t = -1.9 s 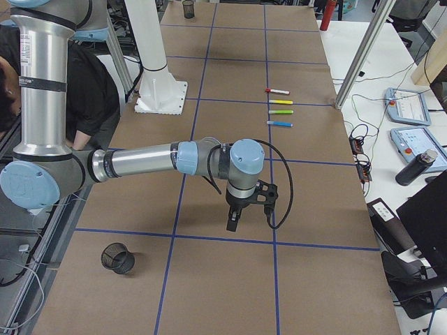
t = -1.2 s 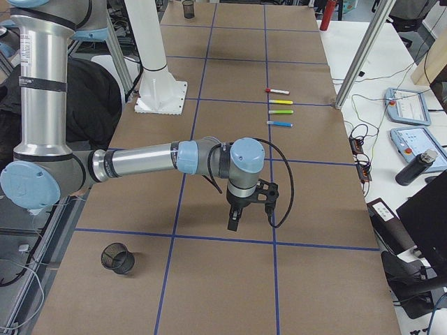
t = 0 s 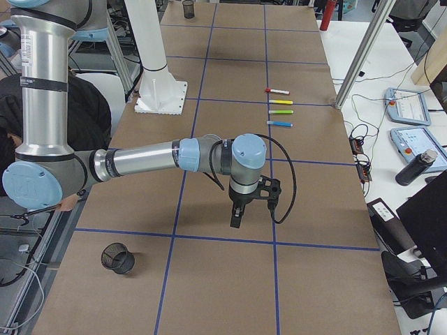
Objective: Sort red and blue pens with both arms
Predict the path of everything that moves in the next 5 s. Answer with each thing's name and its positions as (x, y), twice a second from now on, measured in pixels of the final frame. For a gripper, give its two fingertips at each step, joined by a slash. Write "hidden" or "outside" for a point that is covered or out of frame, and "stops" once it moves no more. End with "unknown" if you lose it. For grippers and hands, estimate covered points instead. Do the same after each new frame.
robot's left gripper: outside outside outside outside outside outside outside outside outside outside/(263, 1) (270, 18)/(270, 23)
robot's right gripper: (241, 201)/(236, 224) (242, 200)/(237, 224) (243, 196)/(239, 220) (252, 185)/(250, 209) stops

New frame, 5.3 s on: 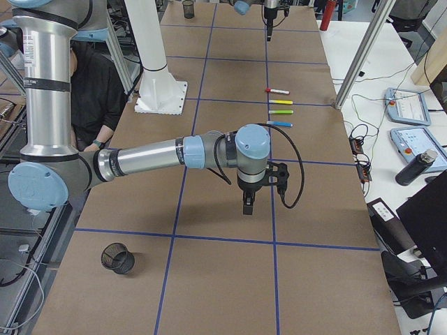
robot's left gripper: (269, 36)/(269, 43) (276, 54)/(276, 62) (283, 67)/(282, 75) (277, 78)/(275, 86) (275, 84)/(273, 91) (276, 87)/(274, 93) (275, 88)/(274, 94) stops
robot's right gripper: (250, 187)/(248, 211) (252, 182)/(250, 206) (252, 177)/(251, 201) stops

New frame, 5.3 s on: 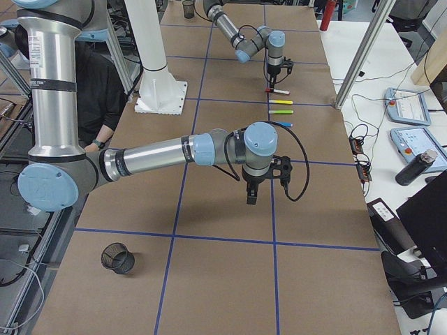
red and white pen: (277, 91) (284, 84) (289, 76) (292, 65) (295, 54) (296, 51) (297, 48) (298, 46) stops
robot's left gripper: (273, 92)/(273, 93) (276, 89)/(276, 91) (285, 78)/(285, 79) (290, 66)/(290, 67) (289, 55)/(289, 56) (290, 51)/(290, 51) (291, 48)/(292, 49) stops
robot's right gripper: (252, 176)/(251, 200) (253, 175)/(252, 199) (271, 150)/(271, 172) (285, 122)/(285, 140) (281, 108)/(280, 123) (279, 105)/(277, 119) (276, 105)/(275, 117) (275, 110)/(274, 122) (276, 117)/(275, 126) (274, 117)/(273, 126) (271, 119)/(271, 127)

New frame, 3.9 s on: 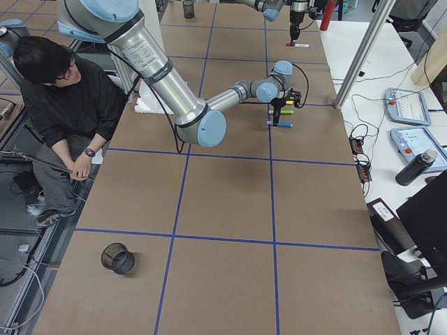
red and white pen: (298, 45) (298, 45) (298, 44) (298, 43) (298, 43) (298, 43) (299, 42) (298, 40) (292, 32) (285, 23) (275, 11)
blue pen: (280, 124) (280, 124) (280, 124) (280, 124) (280, 124) (280, 122) (281, 120) (282, 119) (285, 122) (288, 129) (288, 145)
robot's left gripper: (292, 47)/(292, 48) (292, 46)/(293, 47) (292, 45)/(293, 46) (293, 45)/(293, 46) (293, 45)/(293, 46) (293, 45)/(293, 46) (293, 44)/(293, 45) (294, 42)/(294, 43) (289, 37)/(290, 38) (279, 23)/(280, 23) (270, 11)/(270, 11)
robot's right gripper: (276, 116)/(275, 126) (275, 117)/(274, 126) (271, 119)/(271, 127) (271, 120)/(271, 126) (271, 121)/(271, 125) (271, 122)/(271, 125) (271, 122)/(271, 124) (274, 115)/(274, 117) (277, 113)/(277, 115) (275, 125)/(275, 127) (276, 140)/(276, 143)

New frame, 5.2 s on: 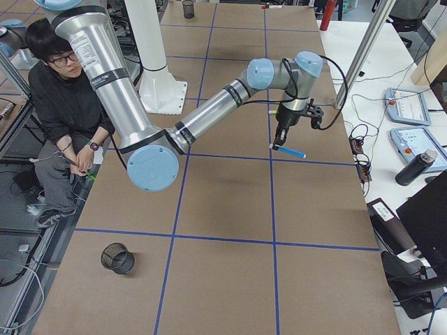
blue pen: (288, 151) (257, 176) (228, 200) (230, 202) (228, 203) (225, 202) (223, 198) (226, 195) (227, 192) stops
robot's left gripper: (265, 10)/(265, 10) (245, 7)/(246, 7) (223, 5)/(224, 6) outside outside outside outside outside outside outside outside
robot's right gripper: (275, 148)/(274, 151) (247, 176)/(246, 179) (214, 193)/(213, 197) (213, 194)/(212, 198) (218, 199)/(217, 204) (210, 196)/(210, 200) (211, 190)/(210, 195) (213, 187)/(212, 191) (215, 185)/(214, 189) stops

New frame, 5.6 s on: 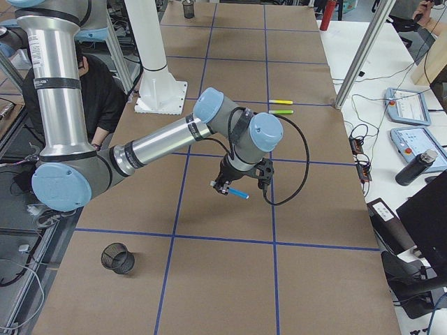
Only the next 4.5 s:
blue pen: (230, 191) (230, 191) (230, 191) (227, 192) (217, 196) (207, 200) (187, 203) (164, 210) (141, 219) (119, 228)
robot's right gripper: (217, 183)/(216, 188) (217, 183)/(216, 187) (217, 183)/(216, 188) (217, 184)/(216, 188) (216, 184)/(215, 188) (198, 191)/(196, 196) (176, 193)/(174, 198) (157, 201)/(154, 205) (140, 216)/(138, 220) (114, 223)/(111, 228)

